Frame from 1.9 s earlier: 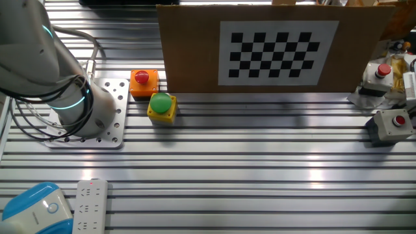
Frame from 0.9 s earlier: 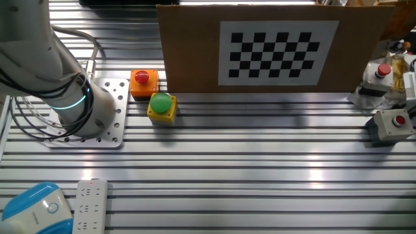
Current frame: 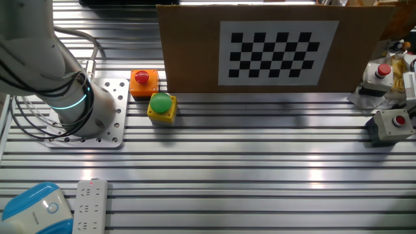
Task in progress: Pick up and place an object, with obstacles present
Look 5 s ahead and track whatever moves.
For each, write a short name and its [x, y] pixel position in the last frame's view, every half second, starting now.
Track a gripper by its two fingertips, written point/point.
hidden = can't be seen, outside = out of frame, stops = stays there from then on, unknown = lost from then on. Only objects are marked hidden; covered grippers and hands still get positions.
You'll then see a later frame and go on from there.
tan wooden block: hidden [272, 1] [267, 8] [264, 8] stops
gripper: outside outside/[283, 8] [277, 1]/[280, 14] [274, 6]/[277, 19] [274, 7]/[277, 20] [274, 7]/[276, 20] [274, 7]/[276, 20] [274, 7]/[276, 20] [274, 7]/[276, 20] [274, 9]/[276, 21] [273, 14]/[275, 27]

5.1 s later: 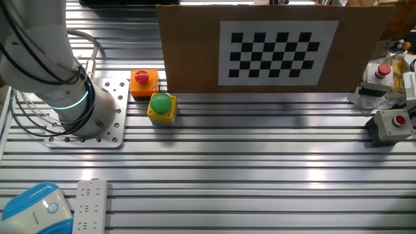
gripper: [272, 15]/[274, 27] [271, 20]/[273, 32] [271, 22]/[273, 34] [270, 23]/[273, 36] [269, 25]/[271, 37] [269, 25]/[271, 37] [269, 25]/[270, 38] [269, 25]/[271, 38] [269, 25]/[271, 38] [269, 22]/[272, 39] [269, 21]/[272, 39]

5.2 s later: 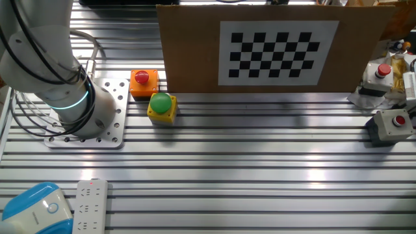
gripper: [269, 21]/[272, 39] [269, 21]/[272, 39] [269, 21]/[272, 39] [271, 18]/[273, 36] [276, 5]/[276, 17] [277, 4]/[277, 4] outside outside stops

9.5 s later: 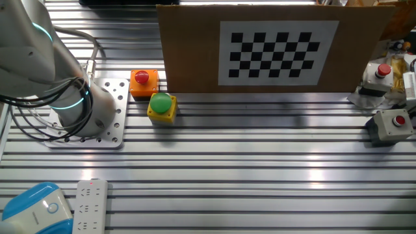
gripper: outside outside outside outside [274, 0]/[274, 0] [281, 18]/[281, 18] [289, 34]/[289, 34] [290, 53]/[290, 53] [290, 65]/[290, 65] stops

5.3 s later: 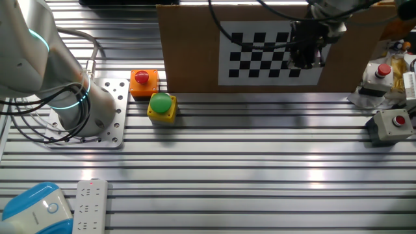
gripper: [291, 66]/[291, 66] [290, 66]/[290, 66] [289, 66]/[289, 66] [290, 66]/[290, 66] [289, 67]/[289, 67] [294, 79]/[294, 79] [298, 96]/[298, 96] [298, 109]/[298, 109] [297, 111]/[297, 111] stops

